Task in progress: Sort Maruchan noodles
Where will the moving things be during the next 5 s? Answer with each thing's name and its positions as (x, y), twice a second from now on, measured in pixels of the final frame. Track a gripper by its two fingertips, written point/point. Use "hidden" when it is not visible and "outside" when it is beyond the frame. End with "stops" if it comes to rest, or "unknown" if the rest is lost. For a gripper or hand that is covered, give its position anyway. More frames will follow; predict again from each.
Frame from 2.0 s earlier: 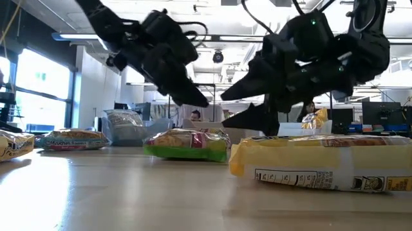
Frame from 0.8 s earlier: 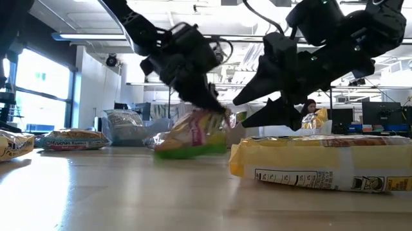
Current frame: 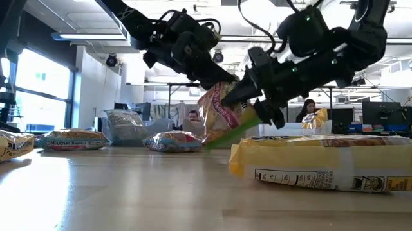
green Maruchan noodle packet: (228, 116) (228, 102) (228, 88) (229, 89) (229, 103) (229, 117) (230, 123) (227, 126) (221, 130) (216, 133) (216, 133)
green Maruchan noodle packet: hidden hidden (236, 128) (236, 128) (238, 128) (240, 128) stops
robot's left gripper: (233, 80)/(233, 80) (231, 73)/(231, 72) (195, 65)/(195, 63) (182, 62)/(182, 61) (183, 64)/(182, 63) (183, 64)/(182, 63) (183, 64)/(182, 63) (182, 65)/(182, 65) stops
robot's right gripper: (222, 104)/(231, 121) (221, 104)/(225, 111) (223, 91)/(227, 95) (227, 91)/(232, 93) (224, 110)/(230, 111) (226, 116)/(231, 117) (225, 121)/(232, 122) (222, 121)/(234, 123) (225, 107)/(235, 108) (210, 104)/(219, 105) (194, 113)/(207, 115)

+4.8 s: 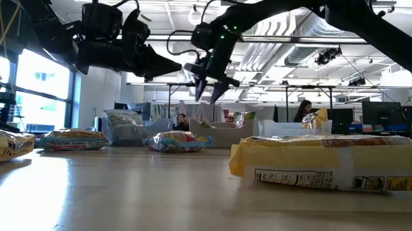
robot's left gripper: (182, 68)/(182, 67) (182, 68)/(182, 68) (182, 68)/(182, 68) (182, 70)/(181, 70) (181, 74)/(181, 73) (178, 82)/(178, 81) (165, 92)/(165, 92) (168, 89)/(168, 89) (167, 93)/(167, 93) (168, 89)/(168, 89) (168, 89)/(168, 89)
robot's right gripper: (197, 101)/(210, 104) (196, 126)/(208, 127) (203, 126)/(204, 126) (207, 121)/(207, 121) (219, 114)/(221, 114) (217, 109)/(217, 108) (206, 110)/(207, 110) (205, 118)/(212, 117) (202, 119)/(210, 119) (200, 108)/(208, 107) (202, 125)/(209, 123)

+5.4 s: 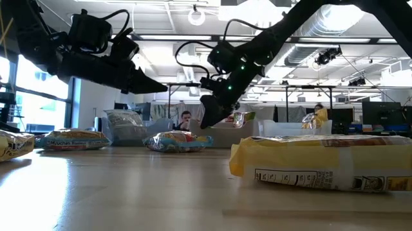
robot's right gripper: (201, 127)/(208, 125) (203, 125)/(203, 125) (202, 122)/(203, 122) (198, 110)/(206, 111) (204, 131)/(215, 132) (210, 125)/(222, 126) (207, 124)/(219, 128) (202, 114)/(214, 116) (202, 134)/(210, 132) (203, 139)/(206, 138) (200, 120)/(200, 120)

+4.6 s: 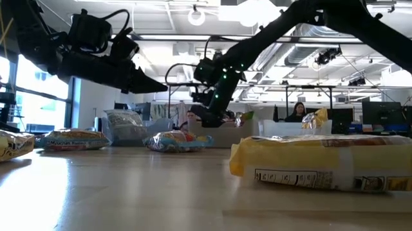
green Maruchan noodle packet: (215, 135) (215, 135) (215, 135) (213, 135) (210, 135) (209, 135) (208, 135) (206, 135) (200, 131) (191, 122) (190, 123)
green Maruchan noodle packet: (243, 128) (243, 128) (243, 128) (242, 128) (238, 128) (236, 128) (236, 128) (234, 128) (230, 128) stops
beige plastic bin: (220, 133) (221, 133) (221, 133) (220, 133) (216, 133) (214, 133) (214, 133) (212, 133) (208, 133) stops
robot's left gripper: (168, 89)/(168, 89) (168, 89)/(168, 89) (168, 89)/(168, 89) (169, 88)/(169, 88) (169, 88)/(169, 88) (169, 88)/(169, 88) (169, 88)/(169, 88) (169, 88)/(169, 88) (169, 87)/(169, 87) (166, 74)/(166, 74) (163, 75)/(163, 75)
robot's right gripper: (203, 138)/(205, 138) (199, 112)/(199, 112) (206, 127)/(212, 127) (210, 141)/(215, 140) (203, 129)/(203, 129) (205, 119)/(207, 120) (205, 134)/(218, 134) (208, 135)/(209, 135) (202, 126)/(202, 126) (196, 99)/(196, 99) (203, 80)/(203, 80)

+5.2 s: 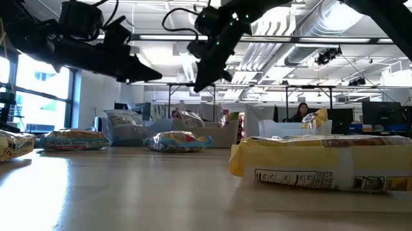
green Maruchan noodle packet: (191, 126) (191, 126) (191, 126) (193, 125) (201, 113) (212, 84) (216, 69) (214, 69) (211, 73) (217, 84) (223, 95)
robot's left gripper: (162, 77)/(162, 77) (169, 98)/(171, 97) (176, 112)/(182, 111) (180, 116)/(184, 115) (189, 105)/(189, 105) (198, 72)/(198, 72) (199, 60)/(199, 60) (197, 61)/(197, 61) (196, 62)/(196, 60) (184, 68)/(185, 65) (179, 80)/(179, 80)
robot's right gripper: (196, 91)/(196, 91) (205, 78)/(205, 78) (212, 84)/(212, 84) (208, 80)/(208, 80) (211, 81)/(211, 81) (205, 72)/(214, 70) (207, 73)/(214, 61) (205, 66)/(210, 58) (204, 67)/(205, 66) (207, 73)/(207, 72) (221, 90)/(222, 91)

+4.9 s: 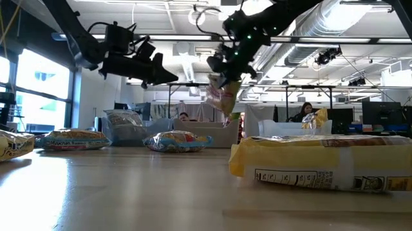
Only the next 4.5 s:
green Maruchan noodle packet: (223, 94) (224, 100) (231, 105) (230, 106) (228, 107) (228, 111) (229, 116) (230, 122) (230, 124) (230, 125)
green Maruchan noodle packet: (229, 128) (232, 128) (233, 128) (236, 128) (239, 128) (242, 128) (243, 129) stops
beige plastic bin: (206, 133) (209, 133) (209, 133) (213, 133) (216, 133) (219, 133) (220, 133) stops
robot's left gripper: (179, 79)/(179, 79) (177, 88)/(177, 88) (175, 86)/(175, 86) (175, 85)/(175, 85) (175, 85)/(175, 85) (175, 85)/(175, 85) (175, 85)/(175, 85) (175, 85)/(175, 85) (176, 85)/(176, 85) (177, 88)/(177, 88)
robot's right gripper: (218, 87)/(219, 87) (220, 93)/(221, 94) (231, 101)/(232, 101) (228, 109)/(230, 110) (229, 94)/(230, 95) (224, 98)/(226, 99) (229, 104)/(230, 104) (225, 117)/(226, 117) (225, 116)/(231, 117) (237, 94)/(243, 93)

